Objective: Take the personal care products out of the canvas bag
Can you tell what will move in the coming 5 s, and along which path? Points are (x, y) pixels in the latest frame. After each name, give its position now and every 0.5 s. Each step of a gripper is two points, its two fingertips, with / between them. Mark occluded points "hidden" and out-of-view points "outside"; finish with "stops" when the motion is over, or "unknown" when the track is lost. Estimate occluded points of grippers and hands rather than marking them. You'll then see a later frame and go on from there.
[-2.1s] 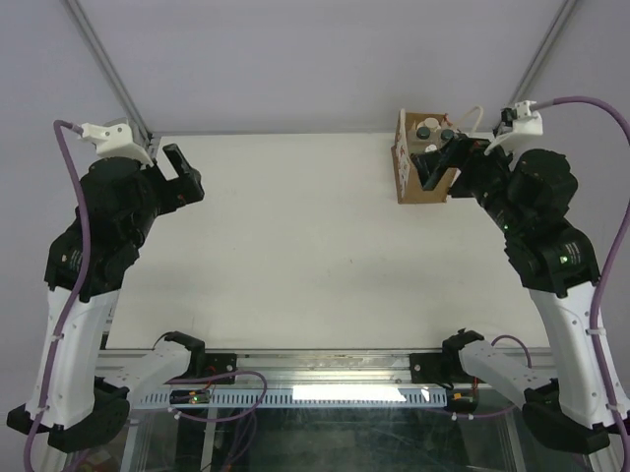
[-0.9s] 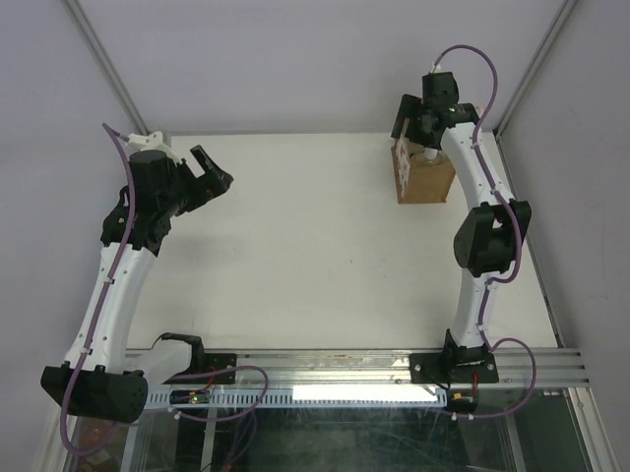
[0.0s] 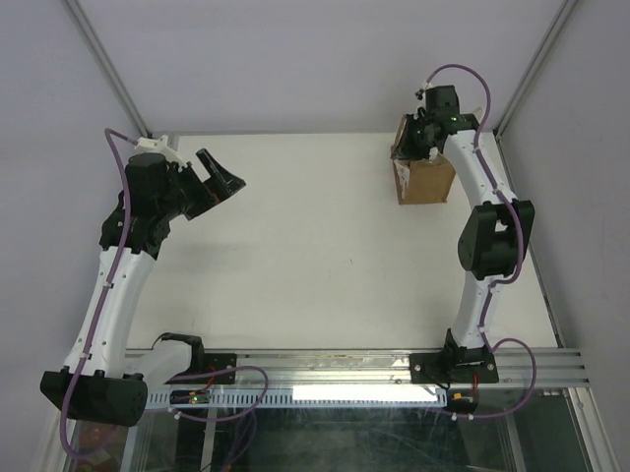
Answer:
brown canvas bag: (424, 160) (395, 190) (361, 219) (340, 236) stops
amber bottle with white cap: (428, 170) (398, 202) (364, 235) (343, 255) stops
robot's left gripper: (215, 198)/(242, 181) (220, 202)/(246, 186) (222, 198)/(248, 182) (231, 206)/(256, 190) (267, 220)/(292, 209) (275, 219)/(300, 209) (281, 209)/(305, 200) (276, 219)/(299, 212) stops
robot's right gripper: (393, 158)/(393, 158) (356, 197)/(357, 196) (301, 250)/(301, 250) (296, 241)/(324, 232) (345, 210)/(380, 206) (341, 222)/(367, 217) (347, 220)/(371, 215) (350, 224)/(366, 220) (349, 224)/(366, 220) (348, 229)/(364, 225) (349, 218)/(366, 214)

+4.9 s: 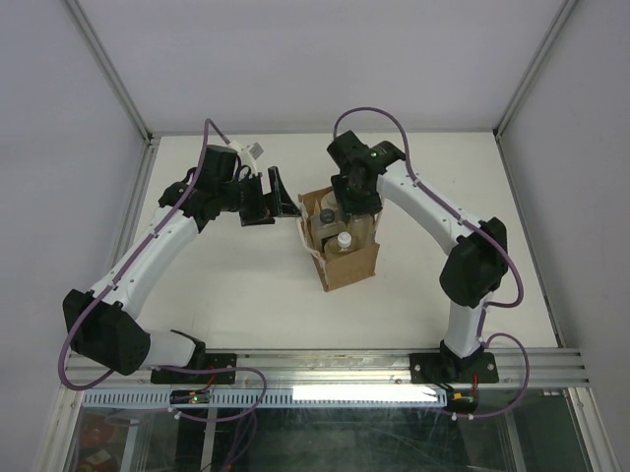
clear bottle with yellow label: (360, 225) (368, 207) (383, 174) (421, 157) (443, 191) (443, 199) (436, 186) (430, 176) stops
robot's right gripper: (348, 220)/(365, 216) (357, 201)/(375, 200) (378, 167)/(393, 172) (421, 144)/(435, 153) (449, 191)/(465, 199) (433, 186)/(449, 189) (427, 165)/(443, 165) (425, 171)/(441, 171) (421, 168)/(444, 167) (425, 171)/(458, 174) (410, 189)/(441, 194)

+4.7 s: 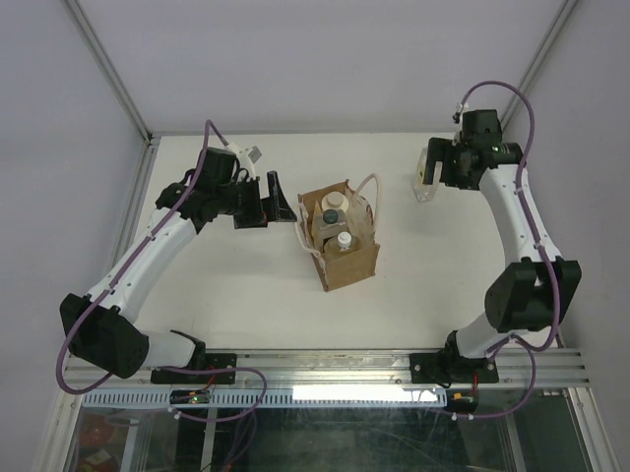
clear bottle with black label: (329, 232) (329, 232) (329, 232) (329, 232) (329, 232) (329, 232) (329, 232) (329, 232) (329, 225) (333, 216) (348, 196)
robot's left gripper: (268, 223)/(295, 218) (273, 222)/(299, 216) (274, 223)/(300, 216) (271, 223)/(297, 217) (259, 223)/(288, 218) (251, 223)/(282, 219) (251, 223)/(282, 219) (250, 224)/(281, 220) (250, 224)/(281, 220) (251, 223)/(282, 219) (255, 222)/(286, 218)
robot's right gripper: (426, 182)/(459, 186) (392, 179)/(420, 179) (335, 208)/(354, 190) (333, 231)/(334, 199) (329, 233)/(326, 206) (325, 235)/(321, 209) (330, 236)/(325, 214) (328, 235)/(325, 219) (328, 225)/(329, 209) (329, 213)/(337, 200) (340, 185)/(355, 178)

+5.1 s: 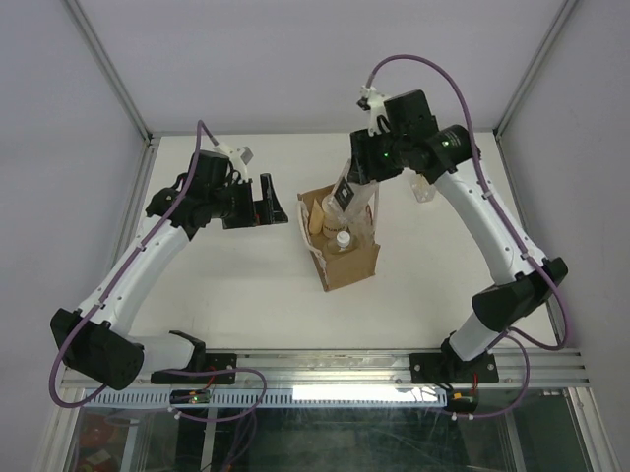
clear bottle with black label: (353, 190) (393, 172) (426, 166) (447, 218) (467, 192) (455, 175) (449, 176) stops
robot's right gripper: (351, 178)/(367, 173) (395, 144)/(410, 151) (431, 149)/(449, 155) (443, 201)/(462, 204) (463, 176)/(480, 179) (452, 157)/(467, 159) (442, 160)/(457, 160) (445, 148)/(473, 148) (450, 183)/(481, 188) (407, 204)/(434, 204) (341, 229)/(348, 196)

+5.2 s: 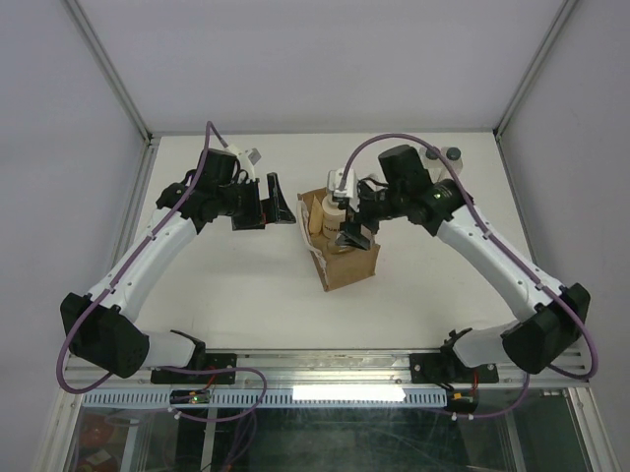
amber bottle with white cap: (343, 255) (343, 255) (343, 255) (347, 245) (352, 233) (357, 222) (391, 211) (425, 208) (451, 218) (475, 204) (473, 181)
robot's right gripper: (335, 242)/(337, 210) (344, 252)/(340, 224) (344, 255)/(338, 232) (342, 260)/(337, 243) (342, 251)/(340, 232) (354, 213)/(364, 201) (397, 157)/(407, 162) (433, 172)/(449, 182) (448, 207)/(467, 214) (477, 183)/(495, 189) (468, 162)/(484, 166)

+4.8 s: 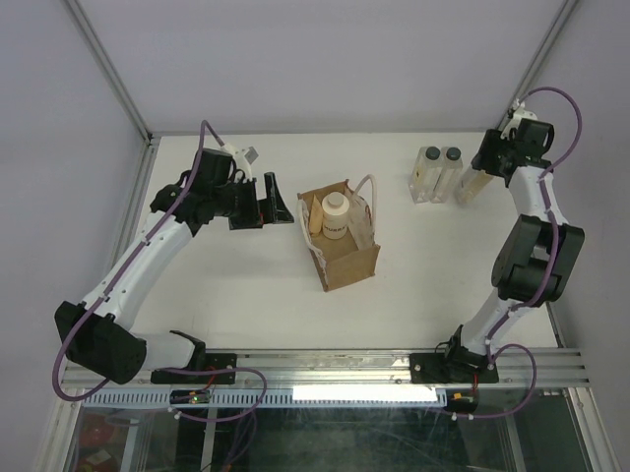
amber bottle with white cap: (476, 180) (467, 182) (466, 181) (464, 180) (464, 179) hidden (464, 179) stops
robot's left gripper: (263, 224)/(292, 219) (262, 225)/(291, 220) (262, 225)/(291, 220) (262, 225)/(291, 220) (267, 213)/(296, 207) (274, 213)/(301, 207) (273, 214)/(300, 208) (271, 215)/(298, 209) stops
robot's right gripper: (473, 161)/(490, 165) (463, 166)/(479, 169) (463, 151)/(488, 155) (487, 162)/(517, 173) (416, 198)/(442, 206) (338, 171)/(365, 162) (325, 216)/(351, 201) (330, 225)/(353, 209) (327, 220)/(350, 205) (323, 215)/(345, 198) (325, 214)/(342, 200)

